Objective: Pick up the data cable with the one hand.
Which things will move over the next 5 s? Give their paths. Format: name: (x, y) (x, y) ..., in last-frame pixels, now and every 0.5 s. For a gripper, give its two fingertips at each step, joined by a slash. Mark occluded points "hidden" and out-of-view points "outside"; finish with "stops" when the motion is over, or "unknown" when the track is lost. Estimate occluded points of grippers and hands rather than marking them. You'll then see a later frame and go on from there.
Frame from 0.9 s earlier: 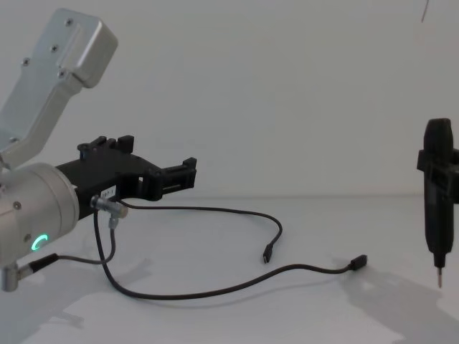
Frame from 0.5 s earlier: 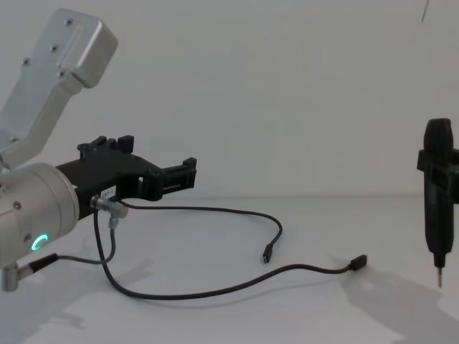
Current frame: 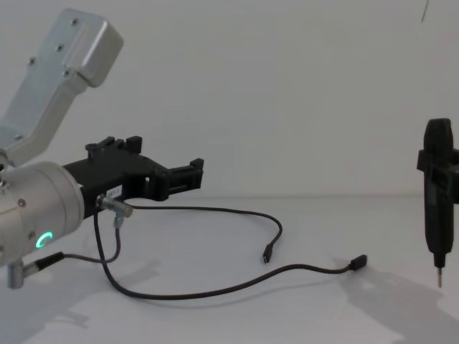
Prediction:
thick black data cable: (207, 294) (207, 294) (207, 294) (207, 294) (207, 294) (207, 294) (206, 293) (204, 291) (211, 285) (207, 264) (207, 263)
black test pen: (438, 193) (438, 193) (438, 193) (438, 193) (438, 193) (438, 193) (438, 193) (438, 193) (438, 193) (438, 193) (431, 182)
left gripper: (198, 174)/(136, 147) (233, 194)/(177, 166) (266, 236)/(220, 202) (289, 261)/(246, 228) (304, 270)/(262, 239) (310, 275)/(275, 249) (304, 273)/(285, 258) (299, 270)/(294, 266) (308, 260)/(303, 256) (303, 231)/(298, 227) (297, 236)/(293, 231)
right gripper: (437, 174)/(422, 160) (437, 174)/(422, 160) (437, 174)/(422, 160) (437, 174)/(422, 160) (437, 174)/(422, 160) (437, 174)/(422, 160) (437, 174)/(422, 160) (437, 174)/(422, 160) (437, 174)/(422, 160) (437, 174)/(422, 160) (428, 162)/(415, 149)

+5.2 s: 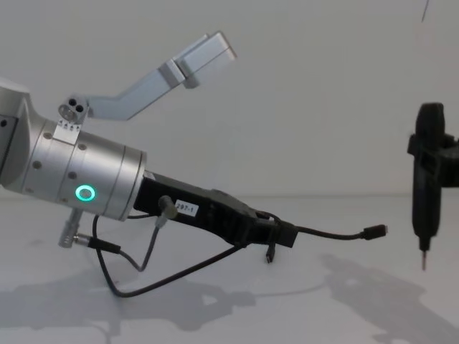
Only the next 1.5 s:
black test pen: (427, 177) (404, 156) (398, 151) (399, 151)
right gripper: (424, 158)/(412, 144) (398, 137)/(391, 124) (391, 133)/(386, 120) (392, 133)/(388, 120)

